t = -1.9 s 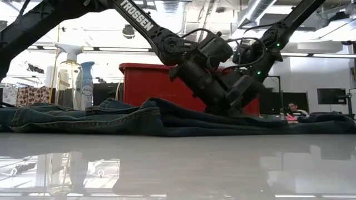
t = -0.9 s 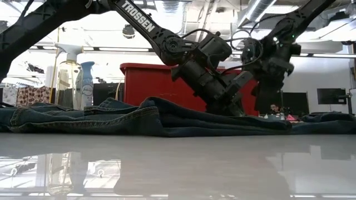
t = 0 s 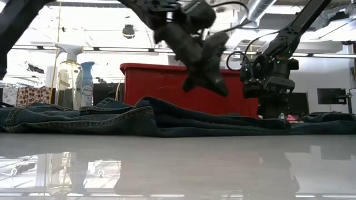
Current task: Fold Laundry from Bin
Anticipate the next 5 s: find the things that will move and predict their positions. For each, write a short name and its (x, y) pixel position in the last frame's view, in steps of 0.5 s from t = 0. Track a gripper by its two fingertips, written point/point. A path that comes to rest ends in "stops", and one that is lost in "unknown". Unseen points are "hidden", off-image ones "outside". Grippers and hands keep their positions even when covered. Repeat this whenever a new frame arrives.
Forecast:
robot's left gripper: (227, 93)/(227, 93) (188, 115)/(188, 115) (163, 140)/(163, 140) (167, 139)/(167, 139) (167, 139)/(167, 139) (165, 139)/(165, 139) (160, 143)/(160, 143) (161, 143)/(161, 143) (162, 143)/(162, 143) (166, 140)/(166, 140) (171, 136)/(171, 136)
robot's right gripper: (267, 131)/(266, 134) (261, 130)/(260, 133) (247, 120)/(248, 123) (279, 99)/(284, 96) (295, 111)/(305, 106) (305, 119)/(314, 111) (314, 119)/(325, 110) (313, 122)/(324, 114) (323, 122)/(328, 119) (306, 115)/(306, 114) (262, 79)/(262, 79)

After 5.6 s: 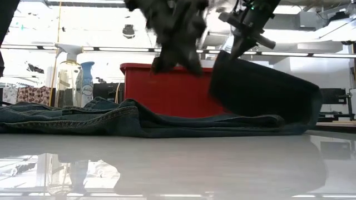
dark blue jeans: (170, 109) (168, 103) (165, 101) (160, 99) (157, 99) (155, 99) (154, 98) (150, 103) (145, 107) (140, 117) (140, 117)
robot's left gripper: (201, 69)/(201, 69) outside outside outside outside outside outside outside outside outside outside
robot's right gripper: (230, 59)/(230, 60) (207, 34)/(207, 35) (184, 21)/(184, 22) (145, 13)/(145, 14) (133, 37)/(133, 38) (135, 31)/(135, 32) (129, 40)/(130, 40) (114, 57)/(115, 58) (103, 56)/(107, 59) (117, 34)/(124, 42) (126, 62)/(131, 66)

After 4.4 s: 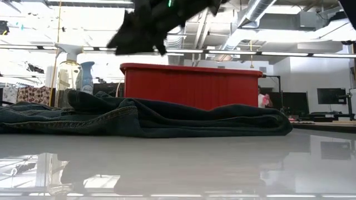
robot's left gripper: outside outside outside outside outside (107, 6)/(111, 2) (113, 77)/(118, 74) (111, 98)/(115, 97) (107, 107)/(110, 107) (115, 100)/(115, 100) (114, 94)/(114, 94)
robot's right gripper: (110, 47)/(118, 54) (126, 61)/(131, 65) (120, 76)/(124, 79) (108, 101)/(112, 104) (107, 88)/(110, 90) (164, 49)/(165, 54) outside outside outside outside outside/(214, 2)

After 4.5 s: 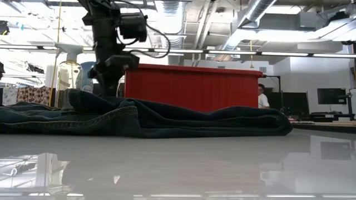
robot's left gripper: (115, 100)/(115, 100) (114, 94)/(114, 94) (115, 94)/(117, 93) (108, 85)/(112, 83) (140, 49)/(144, 43) (148, 76)/(148, 76) (122, 117)/(122, 117) (112, 110)/(112, 110) (121, 91)/(121, 91) (97, 123)/(97, 123) (115, 102)/(115, 102)
robot's right gripper: outside outside/(214, 2) outside/(217, 4) outside/(219, 5) outside (212, 51)/(212, 52) (224, 104)/(224, 104) (229, 133)/(229, 133) (228, 129)/(229, 129) (229, 129)/(229, 130) (219, 91)/(221, 94)

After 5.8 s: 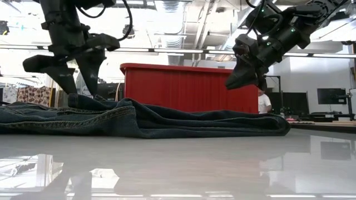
dark blue jeans: (138, 119) (140, 120) (142, 120) (145, 120) (151, 119) (157, 117) (154, 120) stops
robot's left gripper: (78, 100)/(94, 96) (67, 106)/(86, 103) (68, 124)/(89, 117) (84, 125)/(98, 120) (113, 124)/(113, 123) (116, 101)/(116, 101) (101, 108)/(110, 101) (99, 83)/(100, 78) (134, 66)/(129, 61) (142, 92)/(136, 95) (143, 101)/(138, 106)
robot's right gripper: (225, 84)/(227, 88) (226, 85)/(227, 89) (225, 85)/(227, 88) (225, 84)/(227, 88) (225, 84)/(227, 88) (225, 78)/(227, 82) (228, 74)/(228, 78) (237, 80)/(235, 83) (229, 105)/(228, 107) (226, 109)/(225, 110) (226, 109)/(225, 110)

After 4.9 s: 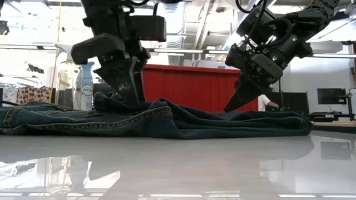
dark blue jeans: (154, 120) (154, 120) (154, 120) (154, 120) (152, 112) (143, 103) (137, 96) (133, 93) stops
robot's left gripper: (143, 102)/(137, 106) (146, 100)/(142, 105) (140, 116)/(134, 123) (134, 123)/(134, 124) (136, 83)/(136, 83) (119, 59)/(119, 59) (111, 43)/(111, 43) (103, 40)/(103, 40) (108, 42)/(108, 42) (115, 42)/(114, 42) (112, 37)/(112, 37)
robot's right gripper: (226, 109)/(225, 110) (226, 109)/(225, 110) (227, 110)/(226, 111) (228, 111)/(227, 112) (222, 75)/(222, 77) (225, 73)/(225, 76) (228, 77)/(228, 79) (231, 76)/(230, 78) (242, 52)/(240, 53) (253, 81)/(256, 81) (225, 100)/(238, 94)

